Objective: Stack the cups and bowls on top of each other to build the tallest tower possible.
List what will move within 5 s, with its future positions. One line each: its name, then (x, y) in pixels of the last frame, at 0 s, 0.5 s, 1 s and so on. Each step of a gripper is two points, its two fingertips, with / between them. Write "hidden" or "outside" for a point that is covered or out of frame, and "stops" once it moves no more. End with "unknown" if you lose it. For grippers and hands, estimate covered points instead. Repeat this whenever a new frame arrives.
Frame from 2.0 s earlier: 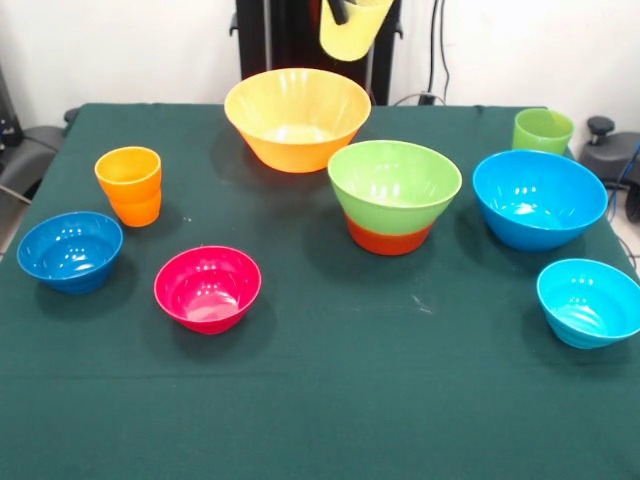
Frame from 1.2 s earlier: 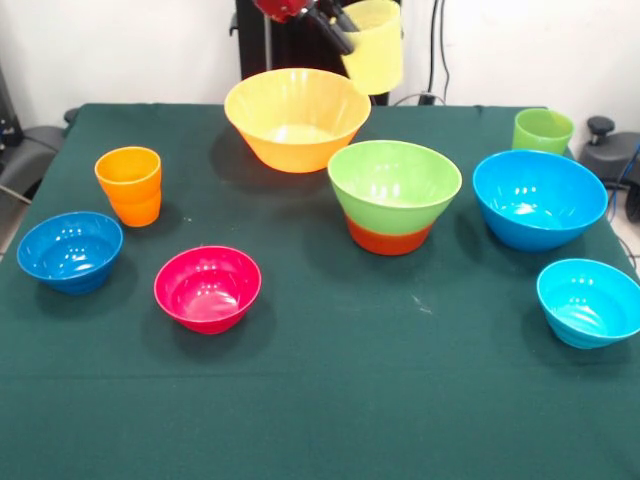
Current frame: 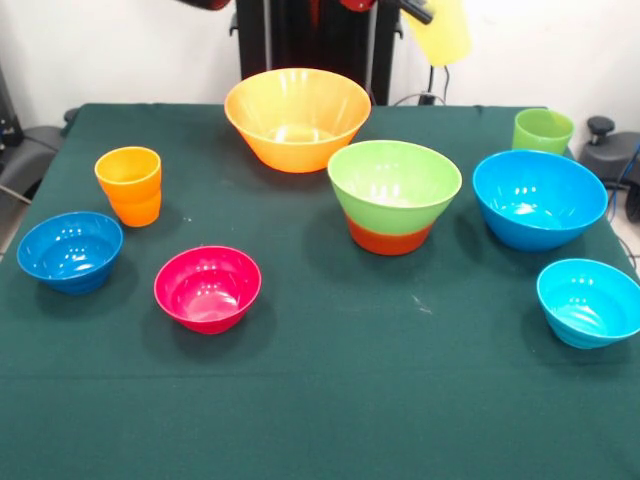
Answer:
yellow cup: (438, 28) (432, 58) (421, 98) (423, 137) (415, 149) (368, 155) (370, 151) (373, 148) (369, 118) (382, 64) (415, 13)
large orange bowl: (297, 119) (297, 119) (297, 119) (297, 119) (297, 119) (290, 117) (286, 115) (286, 115) (282, 112) (277, 109) (277, 109)
green bowl: (394, 186) (394, 186) (394, 186) (394, 186) (387, 188) (378, 194) (389, 193) stops
small red-orange bowl: (389, 222) (389, 222) (389, 222) (389, 222) (383, 226) (375, 229) (385, 229) stops
gripper: (434, 11)/(434, 11) (431, 37)/(431, 37) (424, 77)/(424, 77) (429, 117)/(429, 117) (420, 128)/(420, 128) (363, 143)/(363, 143) (371, 144)/(371, 144) (382, 141)/(382, 141) (365, 118)/(365, 118) (395, 34)/(395, 34) outside

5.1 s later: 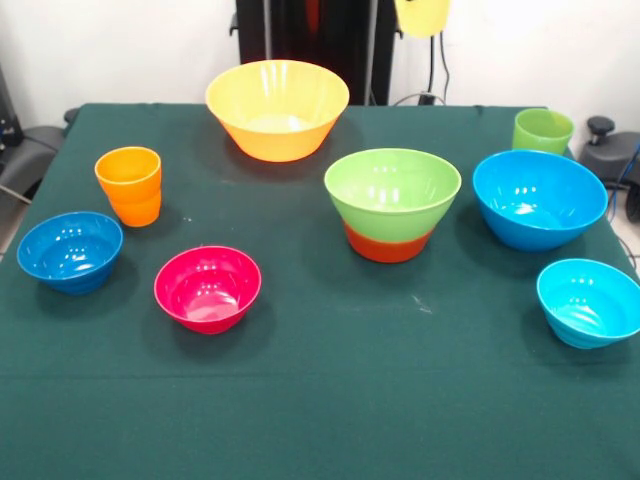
yellow cup: (422, 3) (385, 10) (368, 11) (387, 5) (457, 17) (471, 32) (451, 46) (440, 49) (418, 58) (399, 74) (402, 95)
gripper: outside outside outside outside outside (477, 19)/(477, 19) (453, 34)/(453, 34) (445, 34)/(445, 34) (414, 40)/(414, 40) (400, 60)/(400, 60) (403, 80)/(403, 80)

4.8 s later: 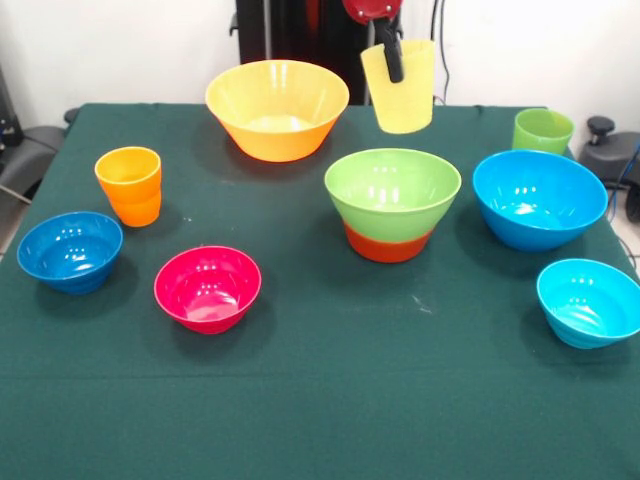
yellow cup: (399, 86) (408, 115) (412, 133) (403, 139) (398, 146) (391, 165) (386, 181) (387, 185) (390, 186) (385, 186) (377, 182)
gripper: (402, 72)/(402, 72) (411, 99)/(411, 99) (416, 119)/(416, 119) (407, 124)/(407, 124) (402, 129)/(402, 129) (395, 146)/(395, 146) (391, 167)/(391, 167) (393, 169)/(393, 169) (401, 165)/(401, 170) (391, 163)/(391, 172) (385, 145)/(383, 153)

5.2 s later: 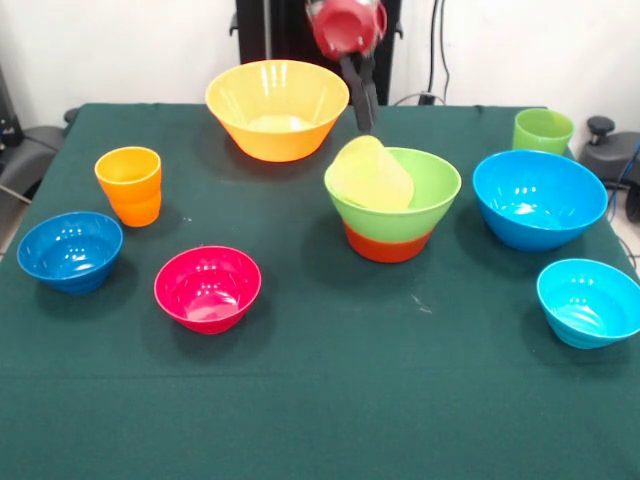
gripper: (375, 110)/(369, 118) (376, 21)/(368, 27) (389, 3)/(383, 7) (361, 43)/(349, 50) (296, 79)/(279, 91) (302, 102)/(291, 115) (314, 108)/(306, 121) (330, 121)/(324, 133) (314, 125)/(305, 137) (288, 109)/(278, 124) (297, 116)/(292, 130)

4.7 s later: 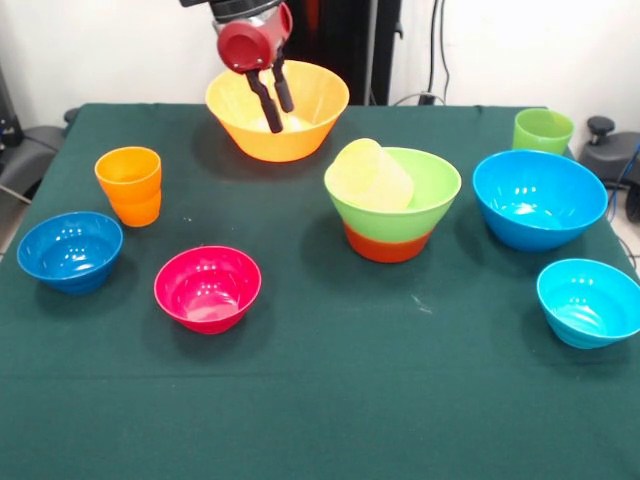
gripper: (291, 109)/(283, 124) (296, 120)/(293, 134) (285, 126)/(284, 139) (281, 135)/(282, 147) (291, 155)/(296, 166) (313, 158)/(321, 167) (292, 65)/(283, 75) (274, 5)/(265, 15) (309, 4)/(308, 15) outside outside

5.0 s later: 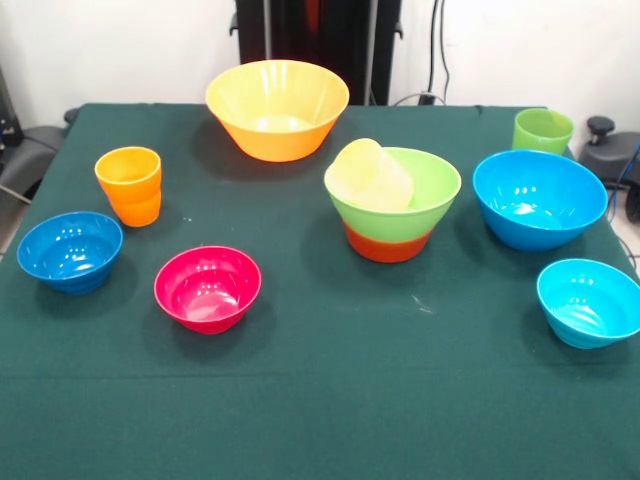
gripper: outside (284, 10)/(284, 22) (315, 21)/(315, 33) (330, 33)/(335, 43) (348, 36)/(352, 42) (332, 44)/(335, 51) (323, 68)/(324, 73) (299, 78)/(293, 76) (293, 71)/(291, 70) (295, 61)/(298, 63) (294, 57)/(300, 59)

